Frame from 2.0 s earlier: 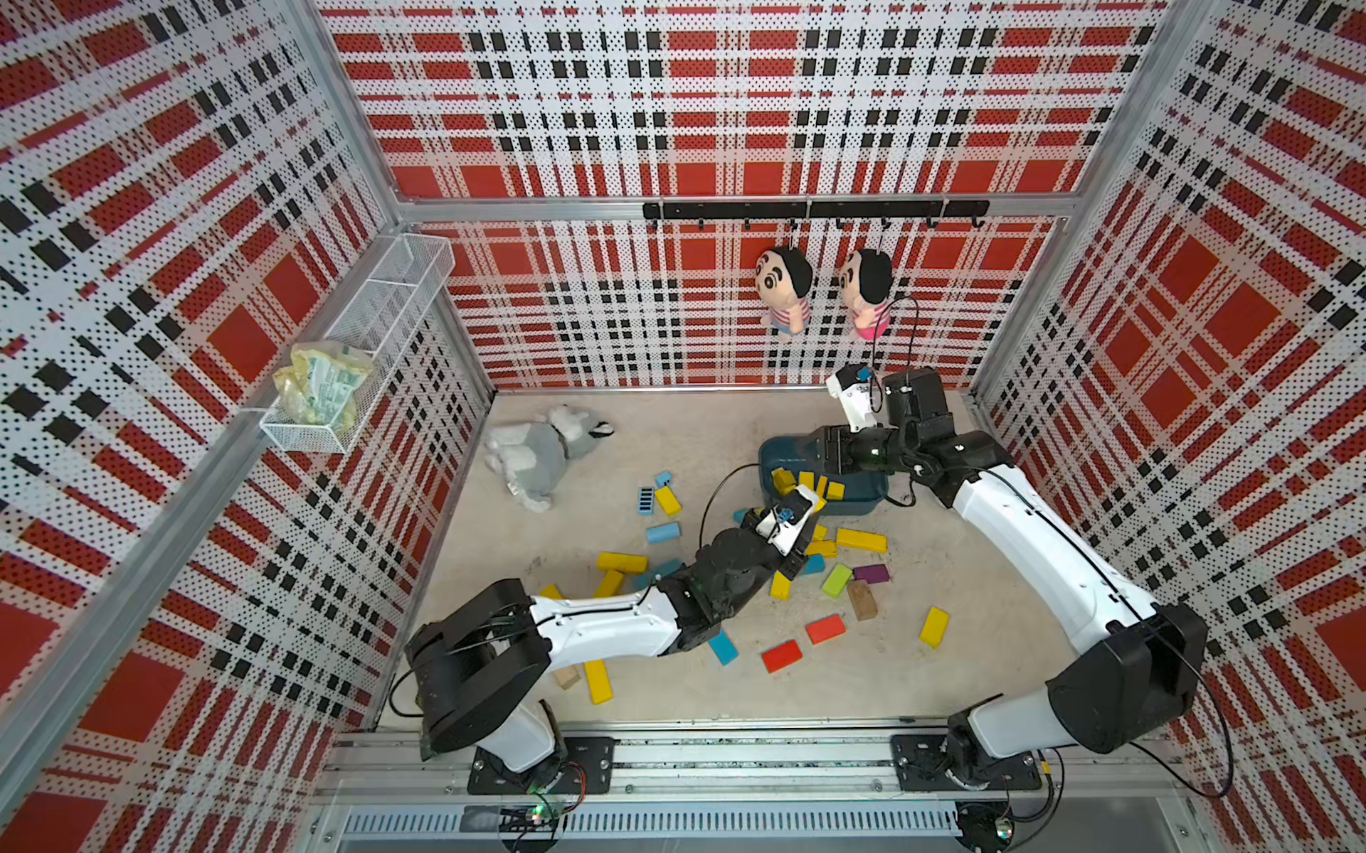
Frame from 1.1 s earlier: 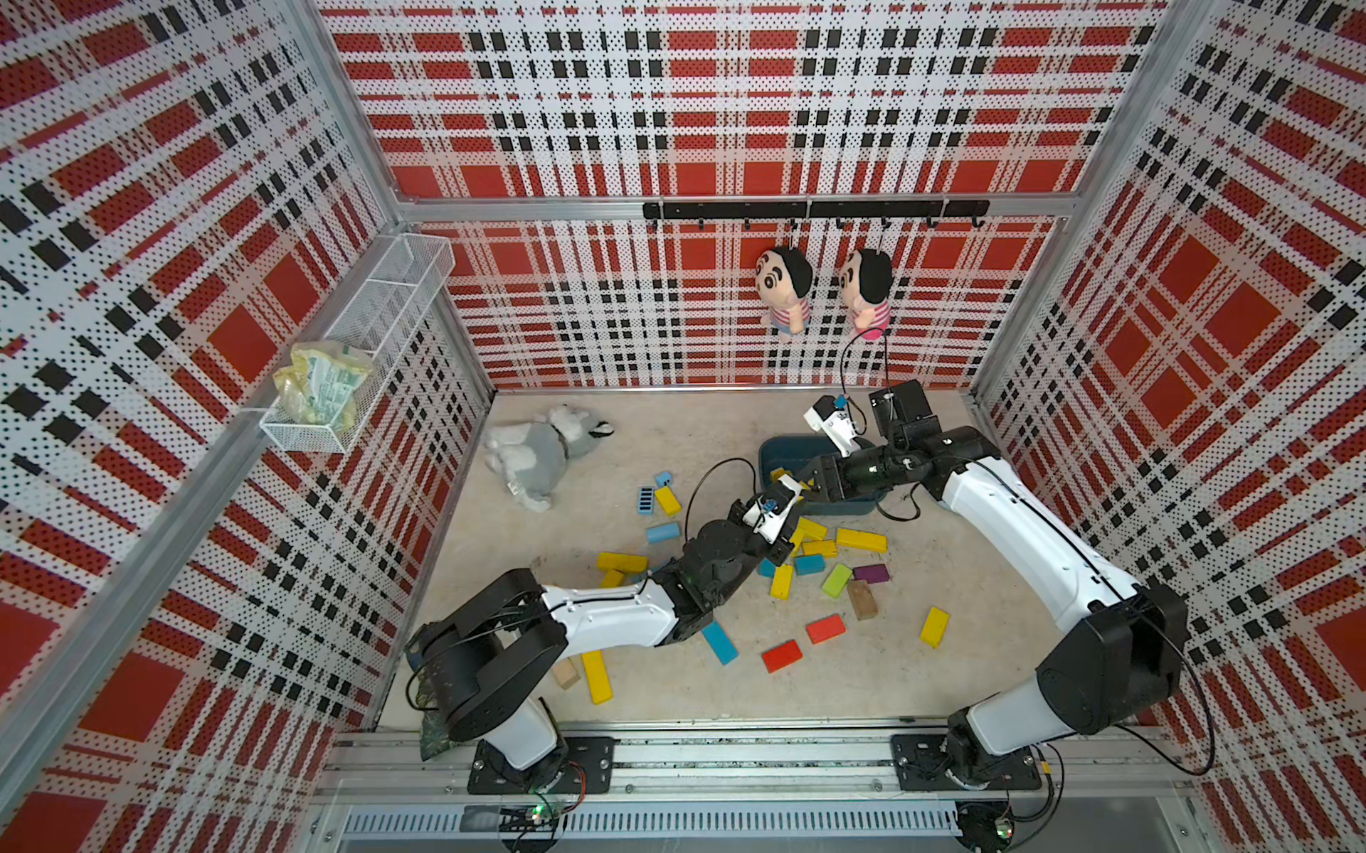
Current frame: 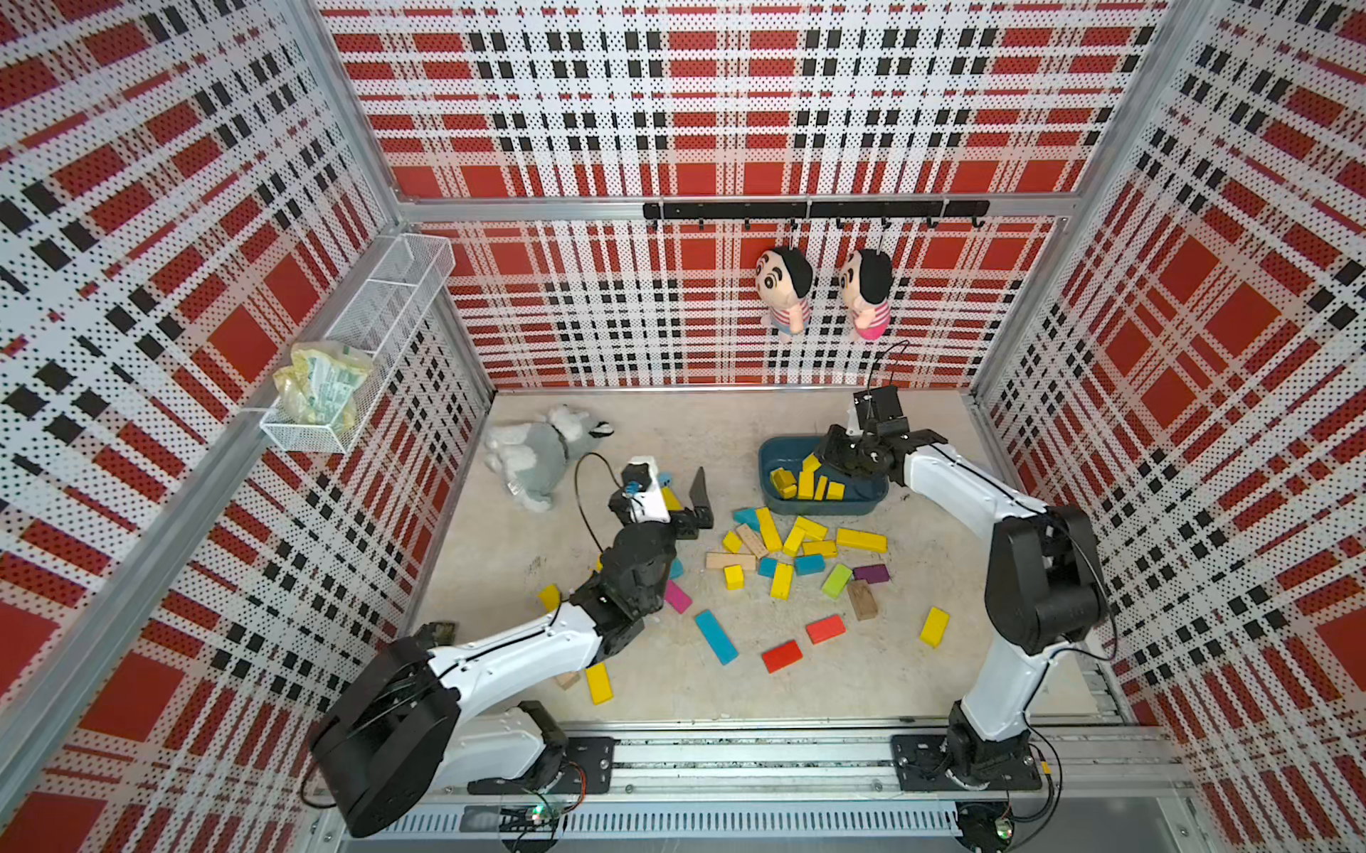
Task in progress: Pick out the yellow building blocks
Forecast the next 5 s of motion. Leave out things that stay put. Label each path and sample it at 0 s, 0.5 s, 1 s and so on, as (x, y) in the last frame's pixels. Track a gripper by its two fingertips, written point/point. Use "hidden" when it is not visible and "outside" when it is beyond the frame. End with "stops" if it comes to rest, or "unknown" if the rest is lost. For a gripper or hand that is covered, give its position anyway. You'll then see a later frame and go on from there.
yellow block: (553, 597) hidden hidden (561, 612) (561, 612) (577, 609) (642, 569) (681, 539) (700, 519) (711, 510) (740, 498)
robot's left gripper: (643, 473)/(700, 470) (560, 523)/(605, 490) (527, 583)/(565, 539) (527, 607)/(562, 574) (537, 604)/(561, 583) (552, 595)/(566, 583) (618, 545)/(632, 535) (677, 510)/(690, 502) (687, 495)/(699, 486) (698, 498)/(709, 489) (680, 499)/(715, 470)
robot's right gripper: (815, 452)/(822, 456) (796, 448)/(801, 452) (796, 455)/(814, 466) (825, 448)/(849, 460) (835, 452)/(859, 464) (834, 460)/(857, 473) (719, 467)/(741, 466) (695, 527)/(715, 518) (698, 530)/(716, 524) (703, 522)/(709, 520) (744, 495)/(751, 495)

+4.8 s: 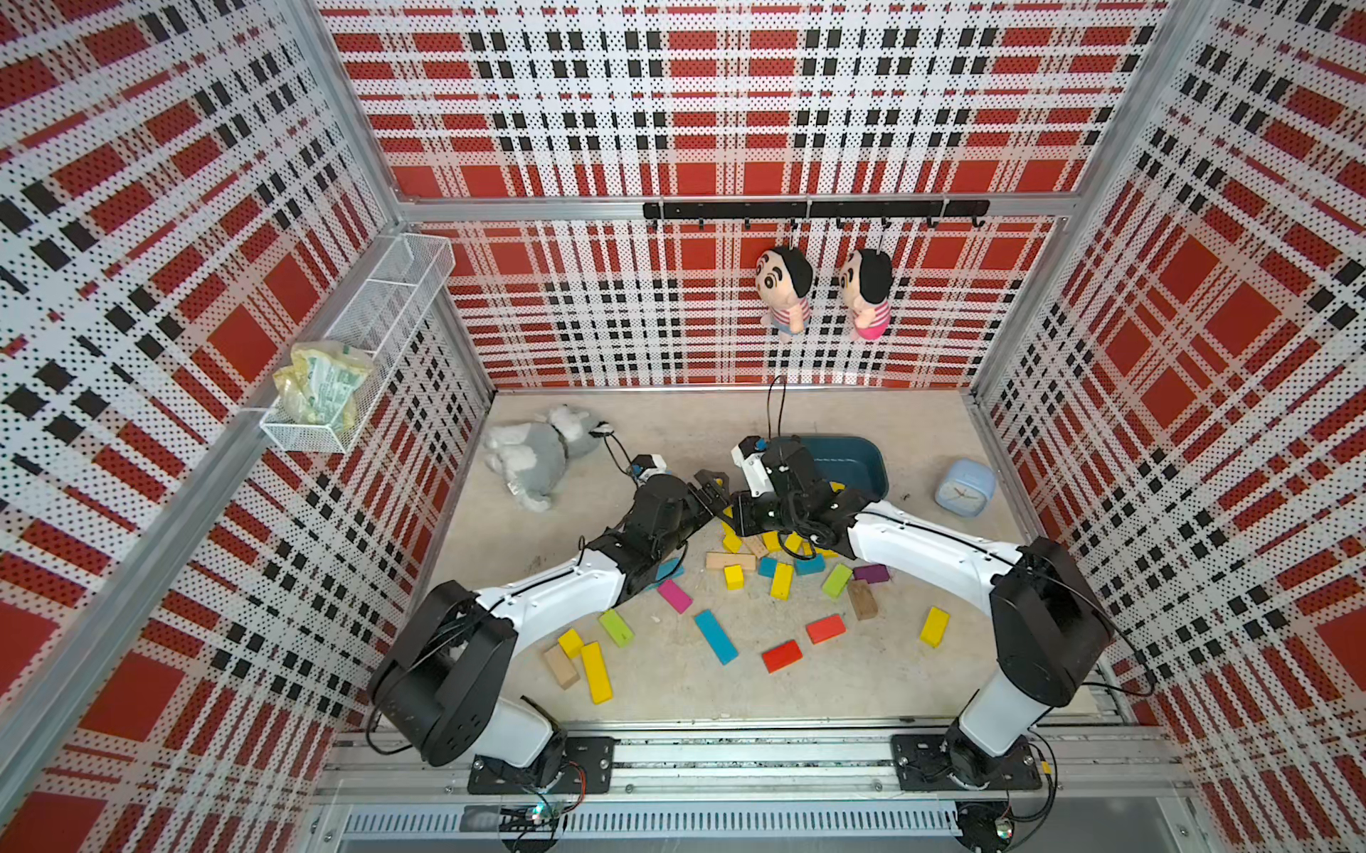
yellow block: (724, 508) (764, 484) (805, 461) (820, 454) (820, 479) (825, 489) (826, 490) (826, 486) (826, 481) (829, 477) (836, 475)
long yellow block: hidden hidden hidden (623, 557) (623, 557) (623, 557) (623, 557) (625, 556) (628, 555) (640, 548) (666, 531)
robot's left gripper: (693, 506)/(726, 478) (637, 505)/(675, 472) (631, 503)/(668, 471) (617, 507)/(653, 474) (615, 525)/(652, 491) (609, 545)/(646, 512) (592, 563)/(621, 529) (603, 554)/(625, 531) (614, 550)/(625, 540) (606, 528)/(618, 517) (650, 494)/(662, 482)
robot's right gripper: (718, 511)/(724, 510) (796, 475)/(803, 475) (819, 459)/(827, 460) (815, 475)/(823, 475) (809, 467)/(816, 467) (810, 473)/(834, 476) (815, 466)/(840, 469) (821, 475)/(846, 479) (828, 480)/(854, 485) (827, 479)/(853, 483) (710, 514)/(730, 504)

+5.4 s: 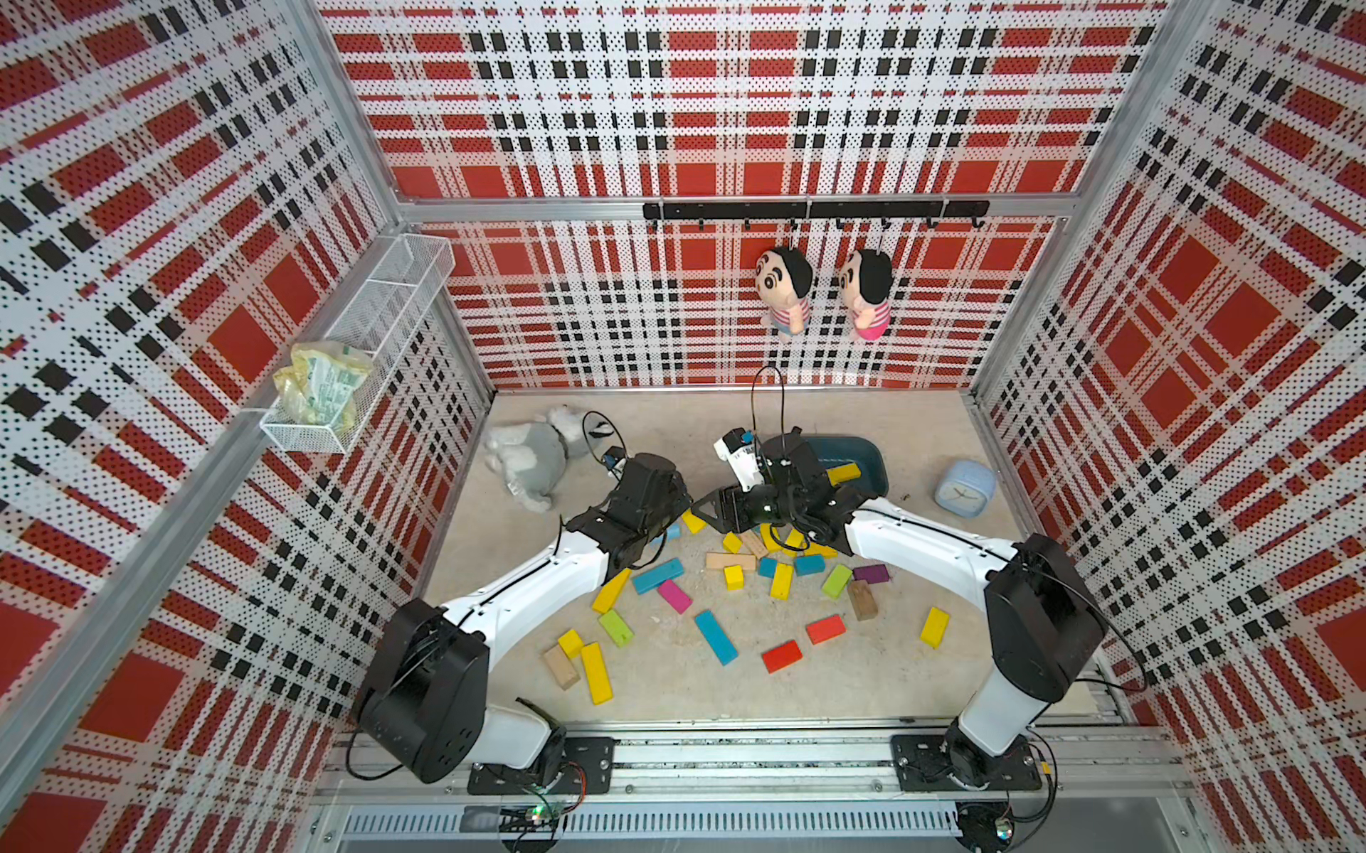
long yellow block: (687, 518) (691, 516) (691, 514) (697, 509) (775, 471) (814, 461) stops
robot's left gripper: (671, 496)/(683, 486) (675, 494)/(687, 483) (677, 495)/(688, 485) (671, 497)/(692, 478) (640, 488)/(672, 459) (592, 507)/(627, 481) (582, 554)/(620, 528) (573, 596)/(614, 573) (587, 599)/(627, 584) (599, 580)/(618, 574) (602, 559)/(618, 553)
robot's right gripper: (692, 510)/(710, 502) (693, 516)/(709, 510) (695, 526)/(708, 521) (695, 518)/(700, 517) (789, 488)/(795, 488) (817, 475)/(825, 475) (813, 487)/(834, 487) (815, 479)/(838, 481) (818, 483)/(841, 485) (816, 482)/(839, 484) (801, 487)/(823, 487)

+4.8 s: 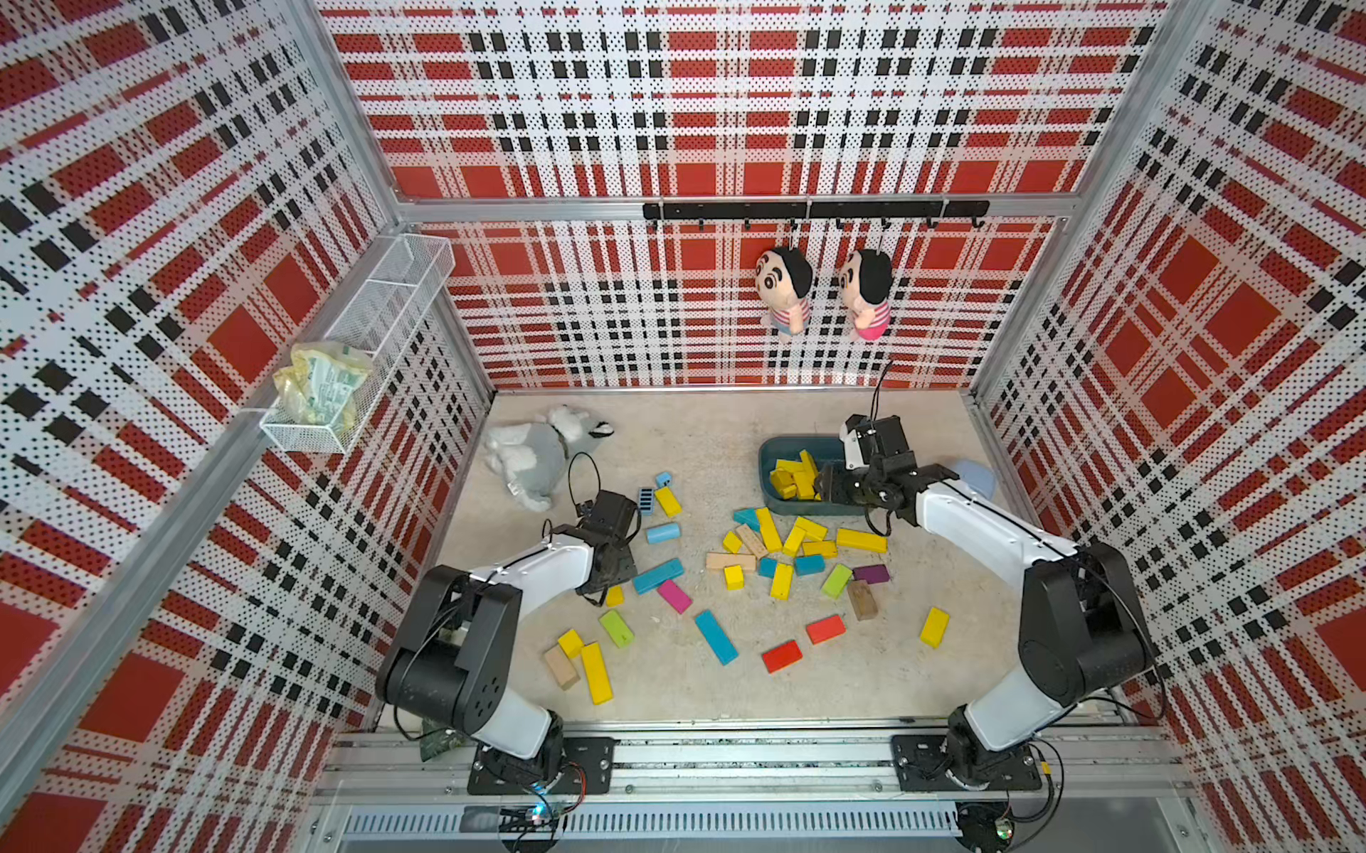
long yellow block: (615, 586) (651, 542) (688, 498) (705, 480) (765, 467) (807, 460) (811, 463) stops
robot's left gripper: (600, 576)/(615, 570) (655, 508)/(670, 502) (700, 483)/(713, 477) (700, 487)/(713, 481) (665, 491)/(694, 471) (606, 522)/(629, 498) (662, 498)/(685, 481) (674, 497)/(697, 480) (663, 504)/(689, 489) (666, 506)/(682, 498) (678, 494)/(693, 488)
robot's right gripper: (815, 483)/(838, 484) (725, 514)/(743, 507) (703, 525)/(721, 516) (706, 505)/(716, 500) (752, 490)/(758, 489) (819, 466)/(826, 467) (825, 478)/(841, 479) (843, 472)/(864, 474) (848, 484)/(870, 487) stops

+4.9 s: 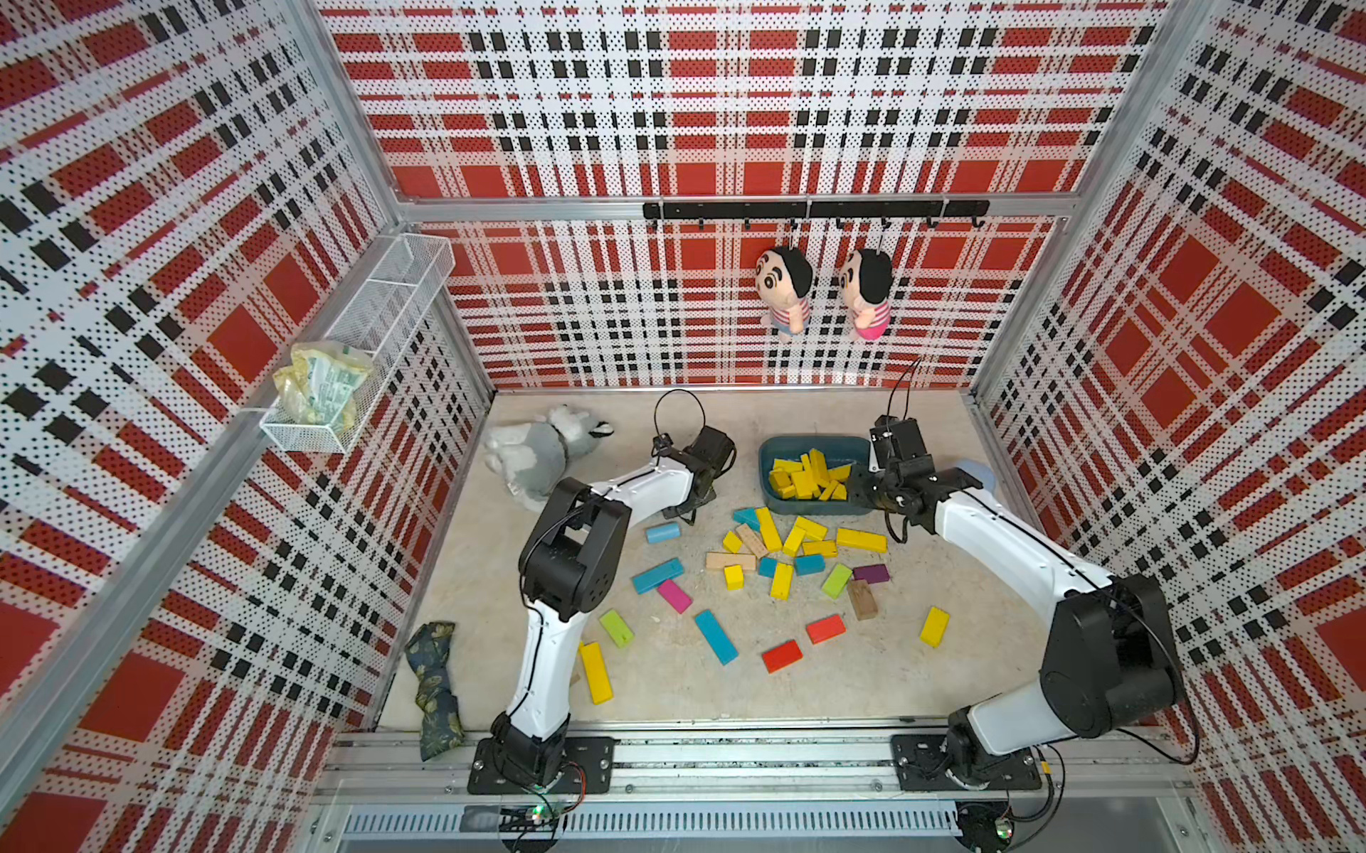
robot's left gripper: (673, 501)/(687, 495) (715, 465)/(731, 462) (761, 454)/(778, 460) (771, 457)/(788, 465) (742, 447)/(795, 465) (621, 474)/(665, 451) (594, 523)/(635, 491) (560, 577)/(599, 534) (580, 613)/(623, 575) (592, 669)/(630, 637) (588, 678)/(623, 643)
robot's right gripper: (848, 483)/(870, 486) (813, 461)/(834, 464) (764, 436)/(787, 434) (770, 450)/(785, 448) (776, 445)/(782, 445) (799, 439)/(806, 441) (787, 447)/(793, 449) (788, 456)/(805, 464) (802, 450)/(820, 458) (801, 493)/(819, 498) (808, 503)/(825, 507)

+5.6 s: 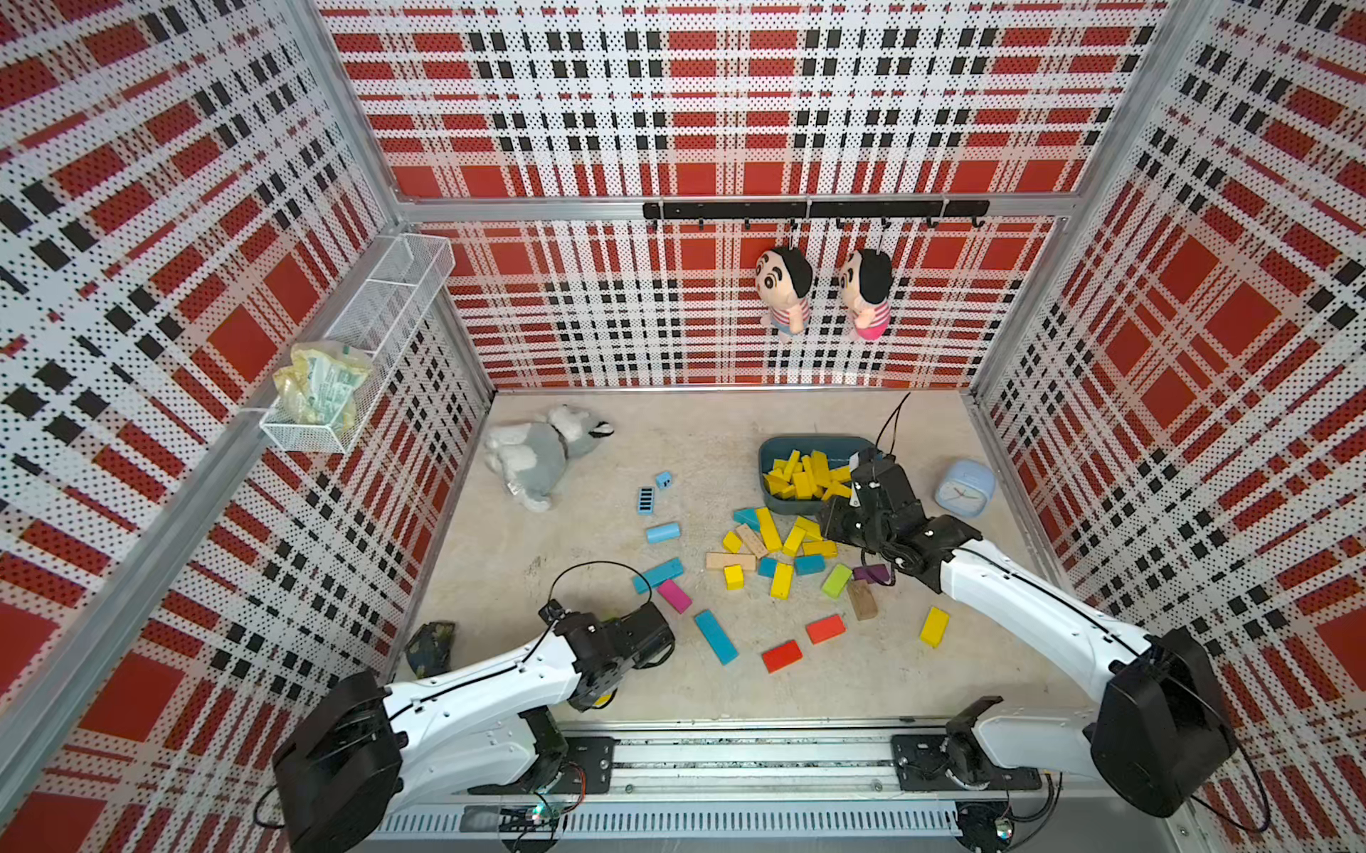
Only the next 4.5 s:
long yellow block: (600, 676) (607, 670) (621, 656) (648, 606) (700, 506) (721, 476) (762, 462) (796, 456) (799, 467) (800, 473)
robot's left gripper: (579, 681)/(613, 646) (588, 671)/(611, 649) (600, 656)/(614, 644) (616, 602)/(631, 589) (697, 495)/(712, 487) (718, 479)/(732, 472) (705, 483)/(739, 462) (627, 528)/(664, 488) (572, 601)/(611, 558) (557, 636)/(594, 590)
robot's right gripper: (817, 512)/(833, 516) (818, 512)/(833, 516) (818, 513)/(832, 516) (796, 518)/(813, 519) (739, 533)/(750, 525) (727, 507)/(738, 501) (736, 491)/(740, 489) (800, 464)/(806, 465) (801, 476)/(818, 479) (809, 466)/(830, 469)

